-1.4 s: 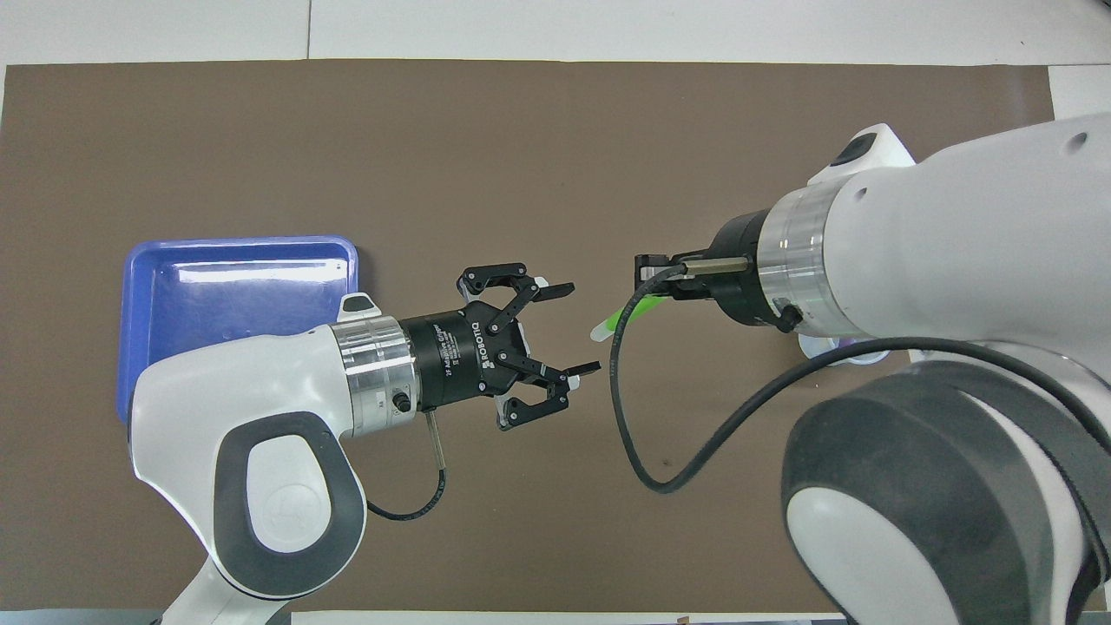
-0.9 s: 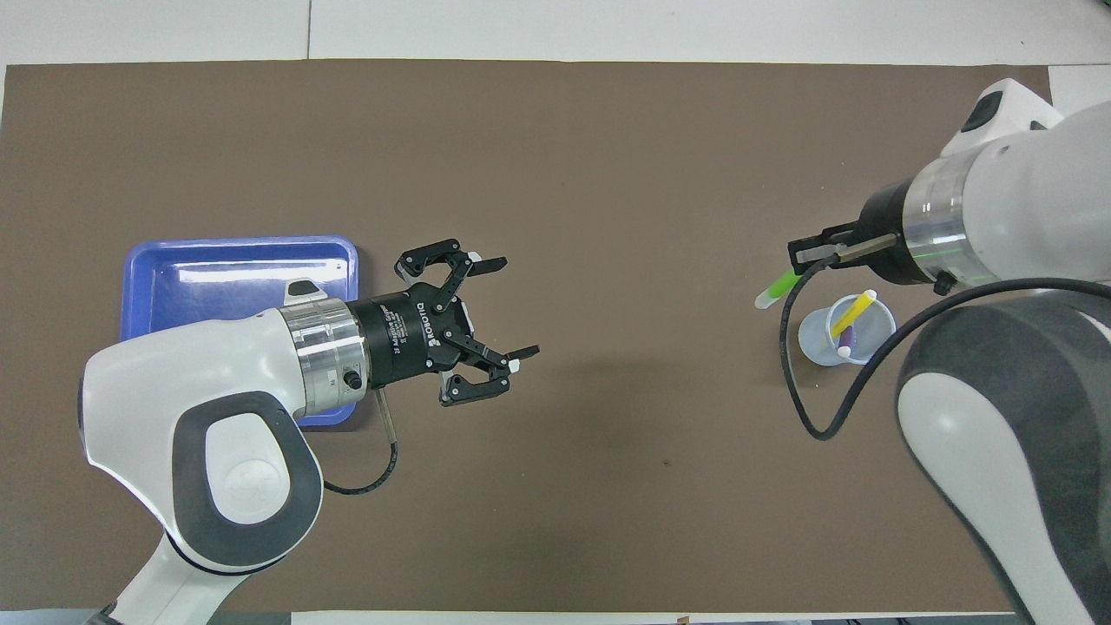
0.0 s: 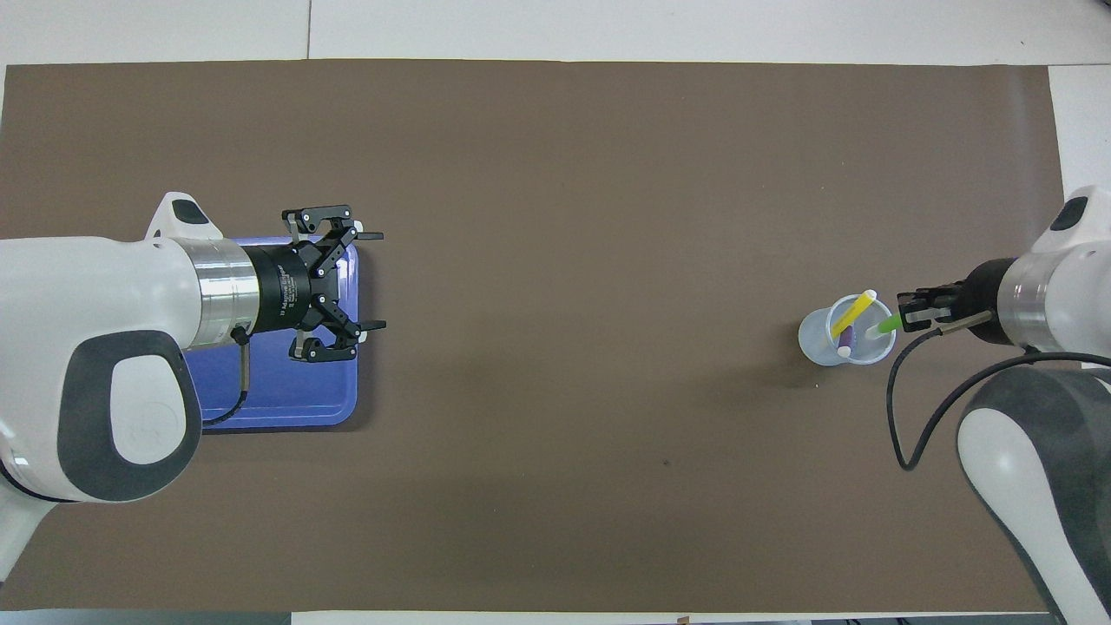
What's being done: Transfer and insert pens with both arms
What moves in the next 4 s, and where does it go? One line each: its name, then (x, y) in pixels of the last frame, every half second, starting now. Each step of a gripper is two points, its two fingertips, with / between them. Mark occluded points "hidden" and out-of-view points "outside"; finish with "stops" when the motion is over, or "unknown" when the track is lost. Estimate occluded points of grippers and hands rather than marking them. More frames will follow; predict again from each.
green pen: (884, 326) (872, 333) (863, 338) (866, 335) (866, 323) stops
robot's left gripper: (376, 236)/(379, 317) (289, 212)/(268, 289) (201, 236)/(127, 279) (135, 307)/(35, 321) (170, 285)/(74, 295) (170, 285)/(72, 290) stops
robot's right gripper: (918, 301)/(904, 304) (903, 312)/(890, 316) (907, 312)/(872, 320) (957, 286)/(882, 301) (1042, 285)/(953, 289) outside/(1016, 269) outside/(1028, 269) outside/(1020, 270) (1105, 270)/(1001, 271)

